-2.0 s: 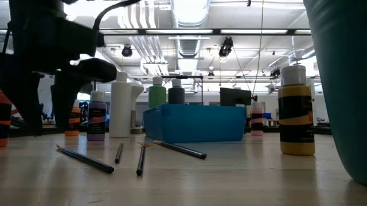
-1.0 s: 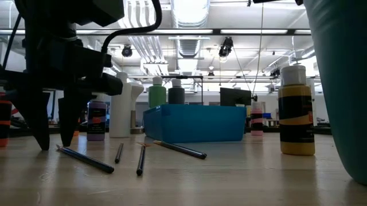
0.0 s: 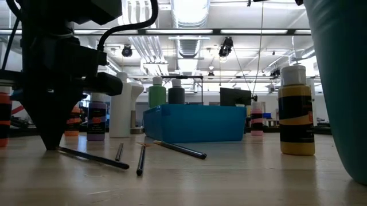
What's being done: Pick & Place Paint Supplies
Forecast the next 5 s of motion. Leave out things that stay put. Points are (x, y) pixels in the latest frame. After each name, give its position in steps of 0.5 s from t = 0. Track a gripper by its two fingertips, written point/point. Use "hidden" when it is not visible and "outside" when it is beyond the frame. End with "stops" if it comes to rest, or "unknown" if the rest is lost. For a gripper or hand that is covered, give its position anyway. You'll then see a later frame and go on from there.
black paintbrush: (90, 157) (119, 88) hidden hidden (205, 1) hidden hidden hidden (200, 14) hidden hidden
robot's left gripper: (57, 148)/(56, 148) (93, 86)/(93, 86) outside outside outside outside outside outside outside outside outside
robot's right gripper: outside/(253, 1) outside/(252, 0) outside outside outside outside outside outside outside outside outside

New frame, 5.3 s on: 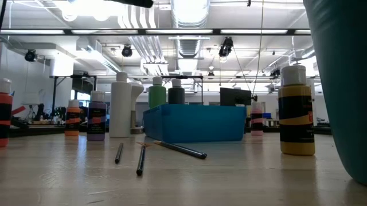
robot's left gripper: (150, 4)/(152, 3) (162, 14)/(162, 3) (165, 7)/outside (165, 9)/outside (166, 9)/outside (166, 9)/outside (166, 9)/outside (166, 13)/(166, 1) (142, 54)/(137, 48) (139, 38)/(132, 31) (139, 37)/(132, 31)

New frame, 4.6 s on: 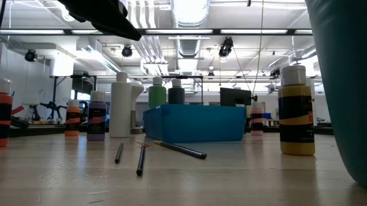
black fan paintbrush: (142, 159) (142, 159) (142, 159) (142, 159) (142, 159) (142, 159) (142, 159) (142, 159) (142, 159) (142, 159) (153, 151)
robot's left gripper: (139, 37)/(132, 30) (139, 37)/(132, 31) (128, 51)/(118, 48) (120, 69)/(106, 73) (150, 74)/(135, 81) (146, 72)/(130, 79) (135, 91)/(117, 95) (141, 115)/(122, 121) (153, 138)/(133, 145) (150, 142)/(131, 147) (154, 145)/(150, 147)
robot's right gripper: outside outside outside outside/(240, 3) (238, 0)/(240, 5) (238, 2)/(239, 4) (237, 3)/(239, 8) (234, 21)/(237, 26) (234, 22)/(237, 26) (235, 26)/(237, 29) (236, 27)/(237, 30)

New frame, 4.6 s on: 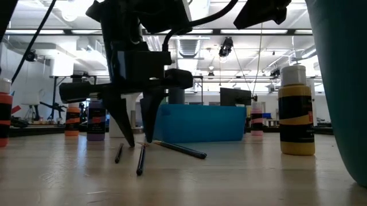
black fan paintbrush: (142, 159) (156, 150) (171, 140) (177, 135) (178, 133) (185, 102) (192, 26) (193, 4) hidden hidden (179, 25)
robot's left gripper: (149, 143)/(133, 147) (151, 147)/(150, 147) (146, 140)/(146, 140) (150, 132)/(149, 132) (150, 127)/(150, 128) (159, 90)/(159, 90) (168, 17)/(168, 17) outside outside stops
robot's right gripper: (235, 26)/(237, 29) (236, 29)/(238, 31) (238, 33)/(240, 36) (237, 33)/(240, 37) (237, 33)/(239, 36) (248, 35)/(250, 42) (238, 1)/(235, 15) outside/(206, 10) outside/(187, 8) outside (172, 2)/(172, 3)

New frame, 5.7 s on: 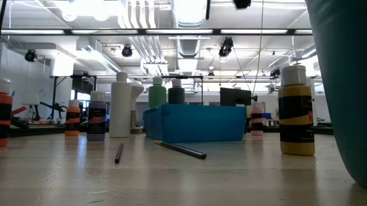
robot's right gripper: outside outside outside outside outside outside outside outside outside/(349, 3) outside outside

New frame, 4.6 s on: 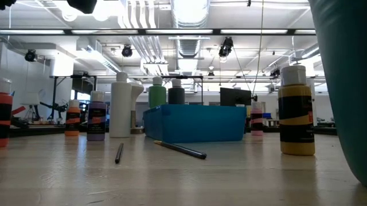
black paintbrush with gold ferrule: (180, 149) (180, 149) (180, 149) (180, 149) (180, 149) (180, 149) (181, 149) (176, 149) (172, 149) (169, 149) (169, 149)
robot's left gripper: outside outside (116, 50)/(103, 47) (111, 99)/(97, 102) (144, 110)/(129, 113) (189, 123)/(174, 128) (184, 140)/(170, 146) (169, 143)/(154, 148) (163, 145)/(146, 151) (163, 78)/(153, 83) (125, 54)/(117, 50)

